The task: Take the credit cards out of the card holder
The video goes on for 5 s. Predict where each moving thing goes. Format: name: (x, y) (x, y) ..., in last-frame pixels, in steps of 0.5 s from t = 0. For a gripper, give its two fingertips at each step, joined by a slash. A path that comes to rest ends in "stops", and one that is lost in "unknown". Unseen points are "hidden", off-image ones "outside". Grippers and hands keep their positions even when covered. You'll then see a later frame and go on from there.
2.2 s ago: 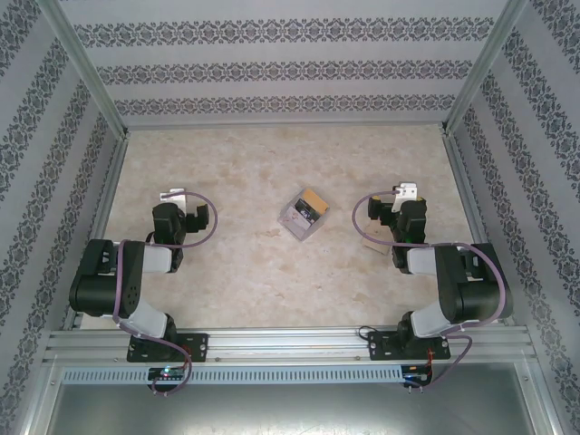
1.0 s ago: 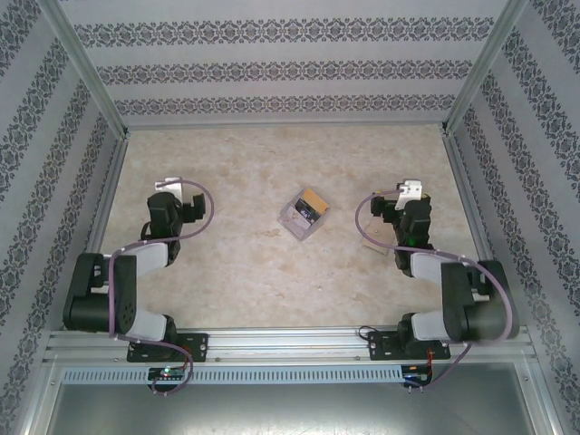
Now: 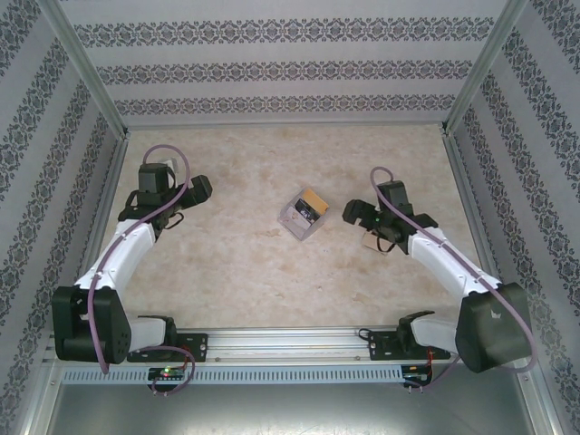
clear plastic card tray with cards: (304, 214) (304, 214) (296, 208) (283, 197) stops
tan leather card holder: (380, 235) (380, 235) (380, 235) (380, 235) (380, 235) (379, 235) (343, 238) (315, 241) (309, 243) (304, 249) (301, 258)
left gripper: (208, 193)/(201, 181) (210, 191)/(203, 179) (211, 192)/(204, 181) (211, 194)/(205, 183) (211, 195)/(205, 183) (211, 195)/(205, 183) (212, 195)/(205, 183) (221, 201)/(215, 189) (236, 211)/(231, 198) (241, 214)/(237, 201) (241, 213)/(237, 200)
right gripper: (347, 218)/(353, 206) (312, 227)/(317, 214) (289, 215)/(293, 202) (288, 200)/(292, 187) (333, 203)/(338, 190) (359, 223)/(365, 213) (322, 235)/(328, 225) (303, 235)/(307, 225) (309, 230)/(313, 221) (297, 235)/(303, 229) (282, 247)/(289, 243)

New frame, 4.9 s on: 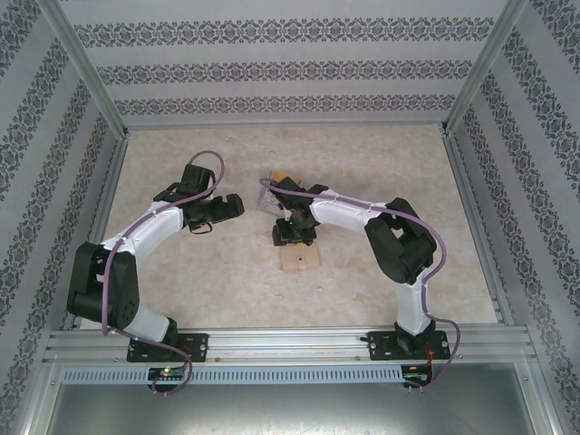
tan leather card holder: (300, 256) (303, 264) (294, 255) (288, 250) (286, 249) (286, 248) (286, 246) (287, 244) (286, 243) (282, 242) (278, 244)
left gripper: (240, 212)/(236, 199) (245, 217)/(240, 205) (254, 236)/(262, 224) (256, 245)/(271, 234) (260, 248)/(274, 239) (264, 251)/(277, 242) (266, 249)/(276, 242) (268, 247)/(275, 241) (270, 246)/(274, 241) (267, 246)/(271, 240) (268, 239)/(274, 234)
right gripper: (278, 245)/(285, 241) (296, 255)/(302, 248) (299, 254)/(303, 246) (292, 246)/(296, 238) (291, 245)/(295, 237) (290, 244)/(293, 236) (287, 243)/(291, 236) (285, 242)/(289, 236) (285, 242)/(289, 236) (292, 244)/(294, 237) (294, 244)/(295, 237)

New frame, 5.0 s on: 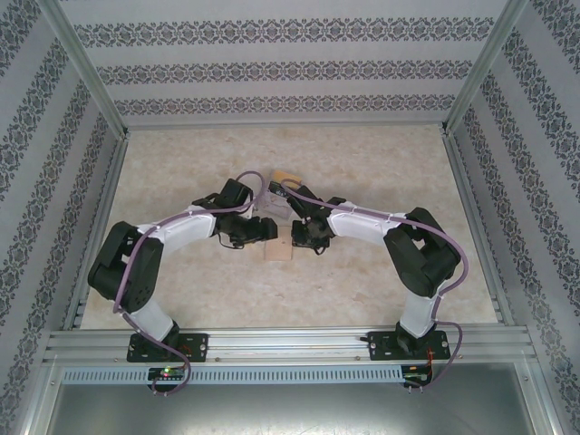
left gripper: (268, 239)/(274, 234) (259, 222)/(257, 210) (237, 205)/(232, 193) (214, 222)/(243, 205) (248, 237)/(267, 228) (255, 240)/(273, 233) (257, 240)/(274, 233) (261, 240)/(276, 234) (268, 240)/(282, 234) (273, 239)/(287, 233) (277, 238)/(290, 232)
right gripper: (294, 244)/(295, 237) (286, 247)/(287, 240) (274, 232)/(275, 226) (300, 236)/(302, 229) (308, 243)/(309, 237) (306, 242)/(307, 236) (306, 242)/(307, 236) (307, 241)/(308, 235) (308, 234)/(310, 228) stops

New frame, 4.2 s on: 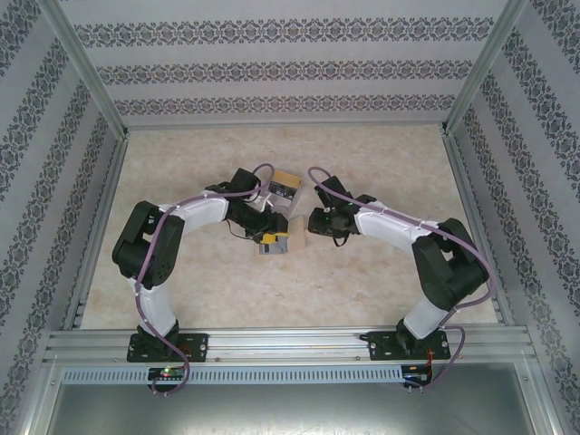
left gripper: (271, 240)/(285, 234) (275, 239)/(288, 233) (278, 237)/(291, 232) (282, 236)/(295, 231) (280, 238)/(293, 233) stops
right gripper: (309, 231)/(311, 226) (309, 231)/(311, 225) (309, 230)/(311, 225) (309, 230)/(311, 225) (307, 232)/(309, 227) (304, 233)/(307, 229) (303, 235)/(307, 233) (303, 236)/(308, 237) stops

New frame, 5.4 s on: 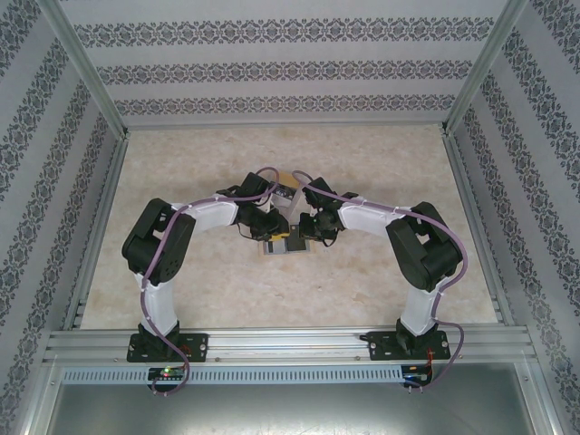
left gripper: (276, 238)/(287, 235) (276, 238)/(287, 235) (276, 239)/(287, 236) (276, 239)/(286, 236) (274, 239)/(284, 236) (271, 240)/(280, 236) (268, 240)/(277, 236) (266, 239)/(275, 235) (264, 237)/(274, 234) (260, 238)/(269, 234) (256, 239)/(264, 236)
right gripper: (302, 237)/(308, 238) (301, 237)/(308, 238) (301, 237)/(308, 238) (301, 237)/(308, 238) (301, 236)/(308, 238) (300, 236)/(307, 238) (299, 236)/(306, 238) (299, 236)/(306, 238) (300, 236)/(306, 238) (290, 238)/(297, 240) (274, 241)/(282, 243)

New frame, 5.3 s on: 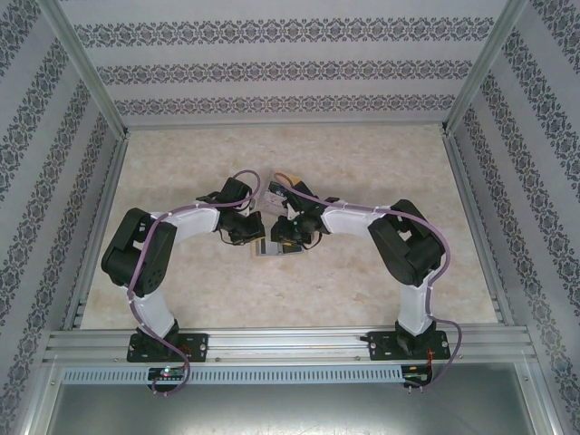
right gripper: (274, 240)/(282, 243) (275, 240)/(285, 244) (278, 240)/(287, 244) (281, 239)/(289, 242) (284, 237)/(292, 241) (287, 236)/(295, 239) (282, 239)/(290, 242) (277, 242)/(286, 246) (283, 239)/(290, 242) (288, 235)/(294, 239) (294, 232)/(298, 236)

